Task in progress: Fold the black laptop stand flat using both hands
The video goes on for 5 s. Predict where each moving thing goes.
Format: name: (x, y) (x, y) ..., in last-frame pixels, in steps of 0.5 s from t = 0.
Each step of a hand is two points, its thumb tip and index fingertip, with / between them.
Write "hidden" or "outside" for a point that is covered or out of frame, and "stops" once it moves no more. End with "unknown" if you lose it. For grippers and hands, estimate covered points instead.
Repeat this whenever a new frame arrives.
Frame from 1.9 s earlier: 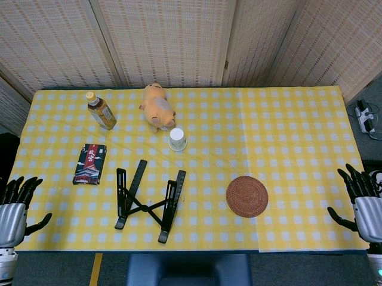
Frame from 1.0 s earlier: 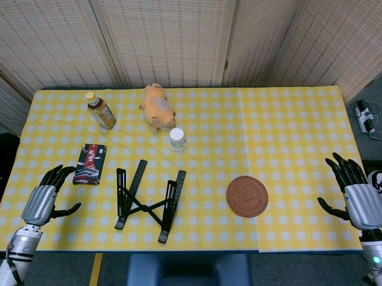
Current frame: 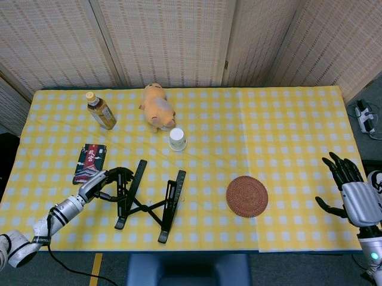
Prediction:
black laptop stand: (149, 201) (149, 202) (148, 204) (148, 204) (147, 204) (142, 209) (142, 210) (147, 209) stops
left robot hand: (125, 197)/(133, 177) (124, 200)/(127, 191) (123, 203)/(127, 195) (123, 203)/(127, 196) (123, 205)/(127, 198) (122, 212)/(126, 205) (124, 214)/(127, 207) (126, 213)/(130, 206) (125, 216)/(130, 208) (124, 220)/(130, 211) (121, 225)/(127, 215)
right robot hand: (316, 197)/(322, 158) (298, 195)/(298, 156) (242, 205)/(230, 167) (200, 211)/(188, 172) (170, 213)/(158, 175) (167, 207)/(153, 170) (170, 219)/(153, 180) (172, 227)/(152, 188) (170, 241)/(148, 200) (172, 251)/(146, 209) (174, 259)/(143, 217)

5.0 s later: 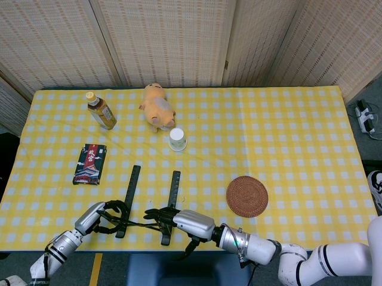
black laptop stand: (146, 211) (145, 211) (144, 211) (144, 210) (145, 210) (145, 210) (146, 210) (146, 210) (147, 210) (150, 211) (156, 212)
left robot hand: (121, 225)/(127, 215) (116, 225)/(122, 215) (116, 223)/(118, 214) (115, 223)/(115, 214) (115, 224)/(114, 218) (115, 224)/(114, 220) (116, 224)/(115, 220) (116, 223)/(116, 220) (117, 224)/(116, 221) (121, 226)/(121, 222) (129, 230)/(131, 225)
right robot hand: (174, 259)/(143, 217) (176, 264)/(141, 222) (176, 263)/(141, 222) (175, 263)/(142, 221) (176, 259)/(144, 218) (178, 252)/(152, 212) (179, 251)/(156, 212) (176, 254)/(156, 214) (173, 255)/(154, 217) (168, 246)/(151, 207) (174, 239)/(156, 201)

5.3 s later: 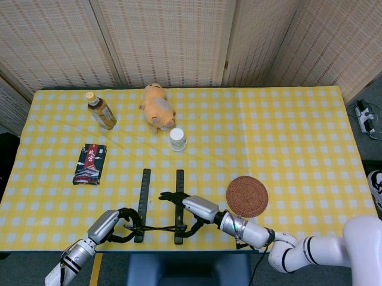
black laptop stand: (159, 212) (158, 212) (158, 213) (158, 212) (158, 212) (158, 212) (158, 211) (158, 210) (158, 209) (157, 207) (157, 204)
left robot hand: (134, 232)/(137, 226) (133, 232)/(134, 226) (133, 232)/(134, 227) (133, 231)/(134, 226) (134, 231)/(134, 225) (134, 231)/(134, 225) (134, 231)/(134, 225) (134, 230)/(135, 225) (134, 230)/(136, 223) (130, 229)/(135, 216) (118, 222)/(122, 209)
right robot hand: (177, 234)/(159, 198) (192, 235)/(175, 202) (187, 235)/(178, 219) (184, 236)/(178, 223) (182, 238)/(176, 223) (179, 237)/(175, 223) (178, 234)/(175, 222) (178, 231)/(175, 220) (178, 229)/(174, 215) (179, 223)/(169, 195) (180, 212)/(169, 179)

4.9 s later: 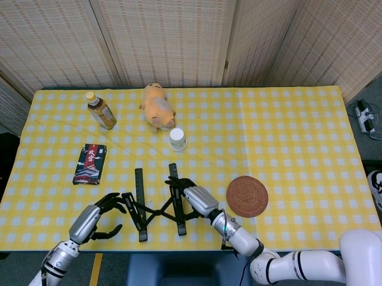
left robot hand: (122, 225)/(126, 213) (114, 213)/(118, 201) (115, 203)/(120, 189) (118, 194)/(128, 173) (124, 197)/(135, 165) (131, 196)/(142, 164) (135, 197)/(145, 164) (137, 198)/(146, 165) (139, 199)/(148, 166) (144, 203)/(154, 169) (148, 205)/(159, 172)
right robot hand: (180, 217)/(168, 184) (184, 199)/(174, 169) (190, 191)/(178, 163) (194, 195)/(175, 178) (191, 199)/(182, 192) (184, 206)/(177, 200) (181, 208)/(173, 202) (179, 209)/(169, 203) (176, 210)/(166, 204) (174, 212)/(164, 207) (171, 215)/(160, 210)

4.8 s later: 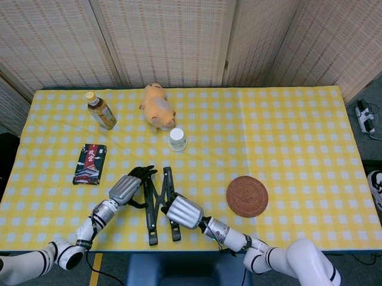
black laptop stand: (160, 205) (159, 206) (159, 206) (159, 206) (159, 206) (159, 206) (160, 206) (165, 205) (172, 204) stops
left robot hand: (147, 204)/(158, 171) (150, 207)/(160, 173) (137, 198)/(144, 162) (129, 197)/(134, 161) (124, 197)/(128, 160) (121, 197)/(123, 160) (121, 198)/(122, 161) (121, 197)/(124, 161) (122, 197)/(125, 159) (112, 192)/(114, 154) (81, 187)/(76, 151)
right robot hand: (171, 214)/(161, 209) (169, 216)/(159, 212) (168, 214)/(156, 208) (163, 216)/(147, 212) (160, 219)/(141, 217) (160, 219)/(141, 219) (160, 220)/(141, 220) (162, 219)/(147, 218) (167, 218)/(154, 215) (181, 210)/(164, 198) (247, 193)/(233, 164)

